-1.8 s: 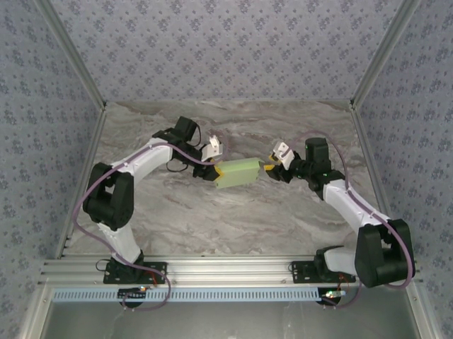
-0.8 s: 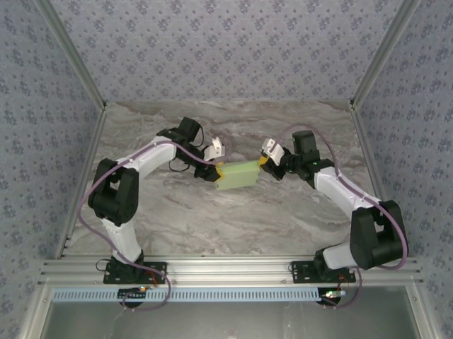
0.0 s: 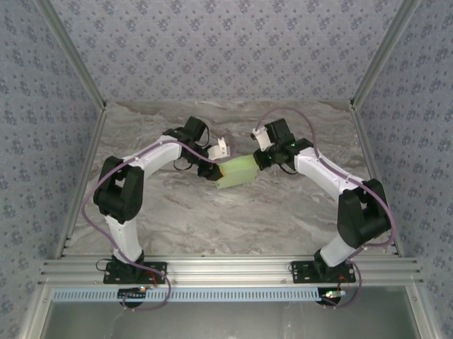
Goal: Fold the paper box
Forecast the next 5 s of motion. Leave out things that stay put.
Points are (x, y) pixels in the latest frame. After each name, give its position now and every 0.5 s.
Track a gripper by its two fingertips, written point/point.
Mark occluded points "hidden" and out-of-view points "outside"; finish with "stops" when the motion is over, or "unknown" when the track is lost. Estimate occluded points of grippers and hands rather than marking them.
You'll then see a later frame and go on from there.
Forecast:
robot's left gripper: (223, 168)/(224, 177) (223, 170)/(224, 178) (224, 170)/(225, 178) (224, 169)/(225, 177) (225, 169)/(226, 176) (223, 164)/(226, 174) (221, 159)/(226, 172) (213, 161)/(220, 168) (216, 165)/(219, 168) (217, 163)/(217, 163) (216, 159)/(216, 159)

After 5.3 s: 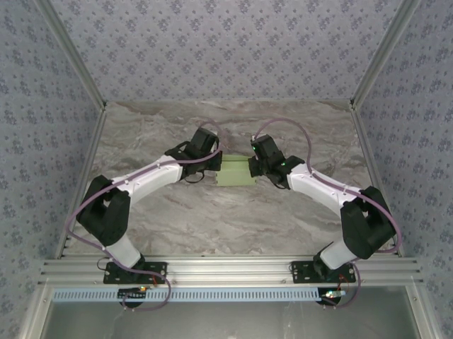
robot's left gripper: (216, 159)/(216, 159) (216, 163)/(216, 163) (217, 165)/(217, 165) (216, 169)/(222, 170) (211, 170)/(225, 173) (206, 163)/(218, 160) (213, 169)/(222, 166) (215, 170)/(223, 167) (217, 170)/(225, 167) stops
robot's right gripper: (256, 162)/(257, 162) (257, 163)/(258, 163) (257, 166)/(258, 165) (258, 166)/(259, 166) (258, 167)/(259, 167) (258, 167)/(259, 167) (258, 168)/(260, 167) (258, 169)/(265, 167) (255, 173)/(265, 170) (256, 169)/(270, 165) (261, 164)/(273, 165)

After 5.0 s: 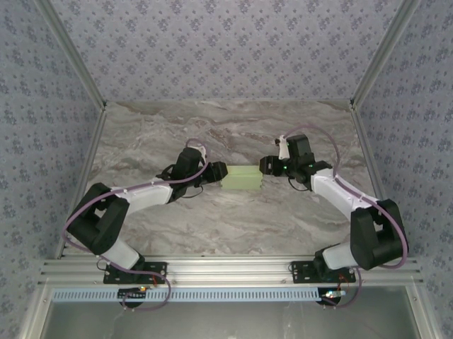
robot's left gripper: (218, 171)/(226, 169) (219, 172)/(226, 170) (220, 171)/(225, 170) (223, 166)/(227, 165) (223, 164)/(228, 163) (223, 172)/(230, 172) (224, 193)/(232, 193) (217, 181)/(229, 181) (221, 175)/(230, 174) (214, 165)/(225, 163) (168, 150)/(188, 148)
robot's right gripper: (261, 164)/(273, 165) (261, 167)/(266, 168) (259, 166)/(263, 167) (259, 162)/(262, 162) (260, 161)/(264, 161) (260, 169)/(264, 169) (260, 182)/(265, 181) (259, 181)/(272, 180) (254, 178)/(263, 178) (251, 165)/(263, 165) (295, 146)/(320, 149)

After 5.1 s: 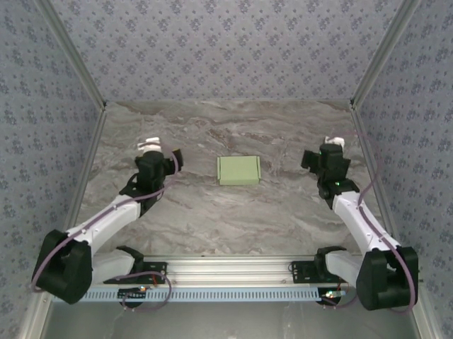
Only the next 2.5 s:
robot's left gripper: (150, 155)/(174, 150) (122, 166)/(148, 160) (130, 165)/(154, 163) stops
robot's right gripper: (310, 153)/(336, 159) (316, 163)/(341, 169) (304, 161)/(328, 163) stops

